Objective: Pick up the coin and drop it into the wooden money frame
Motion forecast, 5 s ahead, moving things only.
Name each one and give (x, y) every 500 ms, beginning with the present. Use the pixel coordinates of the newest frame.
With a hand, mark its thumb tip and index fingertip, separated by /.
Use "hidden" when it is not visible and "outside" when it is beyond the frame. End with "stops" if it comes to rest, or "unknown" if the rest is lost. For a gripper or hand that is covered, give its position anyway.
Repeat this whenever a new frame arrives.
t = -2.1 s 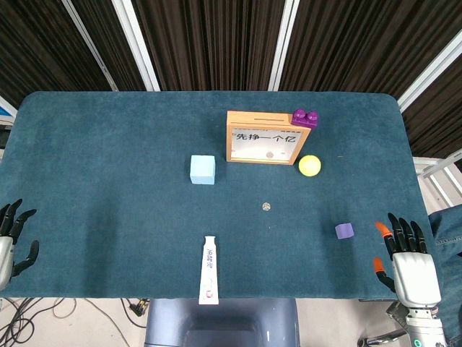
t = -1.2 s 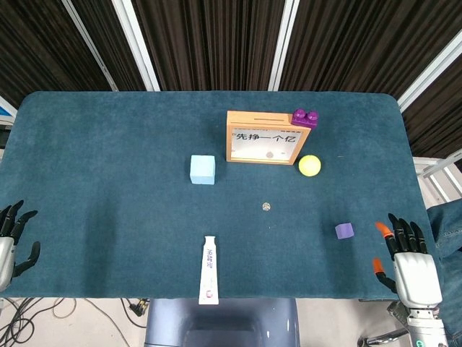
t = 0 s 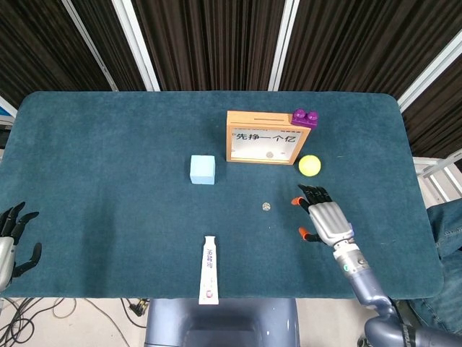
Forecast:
right robot hand: (300, 229)/(293, 202) (289, 227)/(282, 199) (280, 220)/(275, 198) (274, 217)/(269, 200) (270, 215)/(266, 202) (269, 215)/(265, 203) (269, 215)/(266, 204) (269, 214)/(266, 205) (267, 212)/(266, 207) (266, 209)/(266, 205) (264, 206)/(264, 202)

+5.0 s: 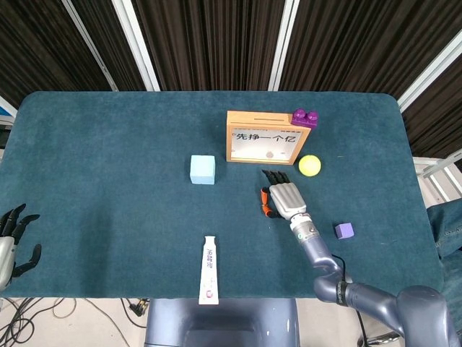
small silver coin: (264, 205) (262, 202) (265, 195) (276, 165) (270, 126) (271, 96) (271, 106) (272, 112) (274, 115) stops
right robot hand: (264, 206)/(264, 202) (262, 203)/(263, 200) (265, 197)/(265, 193) (277, 167)/(277, 162) (270, 128)/(271, 123) (271, 98)/(272, 94) (271, 108)/(271, 103) (272, 113)/(273, 109) (275, 116)/(275, 112) stops

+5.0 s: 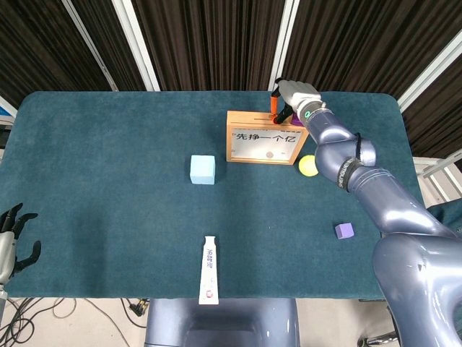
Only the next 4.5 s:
small silver coin: (272, 116) (273, 117) (273, 119) hidden (259, 155) stops
right robot hand: (274, 119)/(274, 114) (274, 119)/(274, 114) (274, 121)/(274, 116) (276, 114)/(274, 115) (273, 107)/(267, 104) (269, 115)/(260, 92) (301, 154)/(292, 118) (360, 207)/(357, 167) (396, 248)/(397, 209) (398, 255)/(400, 216)

